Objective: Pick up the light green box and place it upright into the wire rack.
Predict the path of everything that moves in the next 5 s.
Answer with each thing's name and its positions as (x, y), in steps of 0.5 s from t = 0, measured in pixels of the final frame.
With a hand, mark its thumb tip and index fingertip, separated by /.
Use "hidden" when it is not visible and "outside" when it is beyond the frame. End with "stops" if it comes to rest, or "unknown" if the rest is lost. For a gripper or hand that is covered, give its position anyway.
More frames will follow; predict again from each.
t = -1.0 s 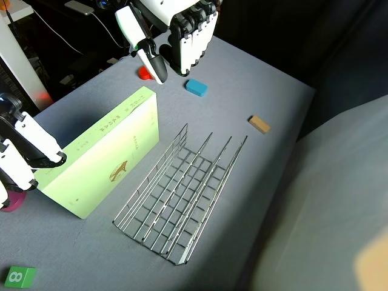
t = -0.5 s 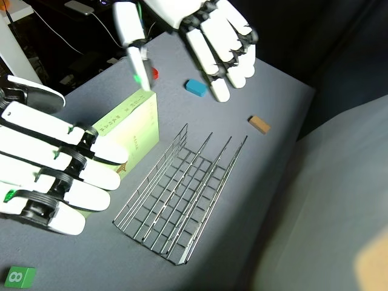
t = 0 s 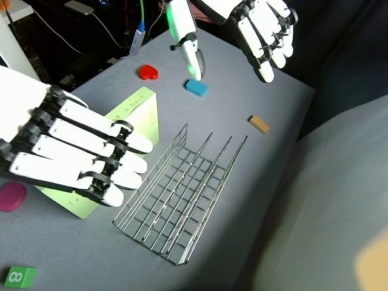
light green box: (102, 151) (102, 151) (102, 151) (102, 151) (101, 153) (92, 138) (106, 132) (129, 126) (147, 130) (150, 146) (153, 156)
left robot hand: (87, 109)/(150, 147) (100, 112)/(152, 133) (100, 118)/(159, 130) (104, 130)/(159, 142) (106, 130)/(131, 137) (94, 115)/(124, 124) (102, 87)/(140, 92) (127, 79)/(166, 82) (147, 87)/(184, 91) (150, 111)/(186, 116) (154, 125)/(188, 130)
right robot hand: (198, 79)/(268, 81) (212, 72)/(277, 72) (216, 69)/(278, 71) (216, 68)/(279, 70) (218, 63)/(281, 64) (217, 64)/(278, 66) (221, 60)/(283, 61) (223, 57)/(286, 57) (224, 56)/(287, 56) stops

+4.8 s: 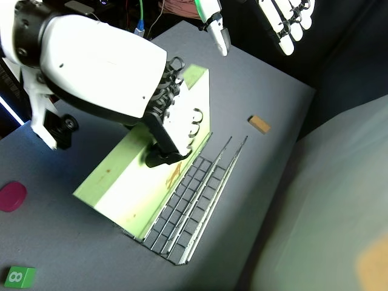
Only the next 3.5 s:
light green box: (152, 153) (154, 160) (156, 167) (157, 169) (160, 170) stops
left robot hand: (153, 121)/(188, 126) (154, 131)/(187, 137) (155, 139)/(187, 147) (155, 144)/(189, 152) (155, 142)/(198, 149) (145, 127)/(204, 140) (96, 112)/(153, 137) (47, 97)/(102, 134)
right robot hand: (226, 55)/(289, 54) (226, 55)/(288, 54) (225, 55)/(287, 54) (223, 55)/(286, 55) (220, 55)/(283, 56) (215, 58)/(275, 60) (196, 70)/(242, 69) (176, 82)/(209, 79)

